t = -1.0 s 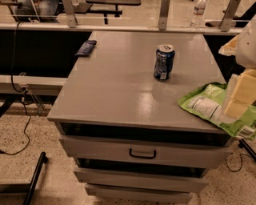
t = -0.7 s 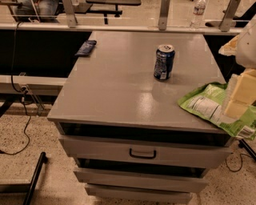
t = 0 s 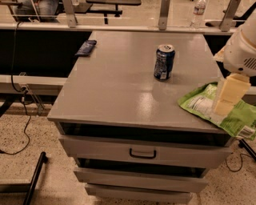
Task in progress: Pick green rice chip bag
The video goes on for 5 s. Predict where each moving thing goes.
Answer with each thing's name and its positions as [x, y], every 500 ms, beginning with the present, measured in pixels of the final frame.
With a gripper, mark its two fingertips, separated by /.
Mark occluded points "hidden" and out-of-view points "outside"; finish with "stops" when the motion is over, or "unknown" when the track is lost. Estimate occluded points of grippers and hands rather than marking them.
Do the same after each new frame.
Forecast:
green rice chip bag: [220, 109] [220, 109] [220, 109] [220, 109] [219, 108] [217, 106] [216, 103] [218, 100] [221, 99] [222, 95] [223, 91]
robot gripper: [215, 119]/[214, 58] [213, 121]/[213, 69] [218, 124]/[220, 79] [235, 128]/[240, 84] [241, 128]/[246, 92] [241, 124]/[244, 100] [240, 117]/[243, 104] [241, 110]/[244, 107] [245, 106]/[248, 108] [247, 103]/[249, 105] [248, 99]/[250, 102]

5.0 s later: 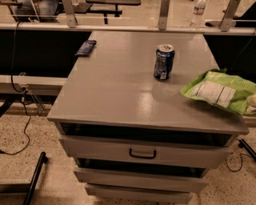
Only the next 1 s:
green rice chip bag: [223, 91] [230, 82] [237, 73]

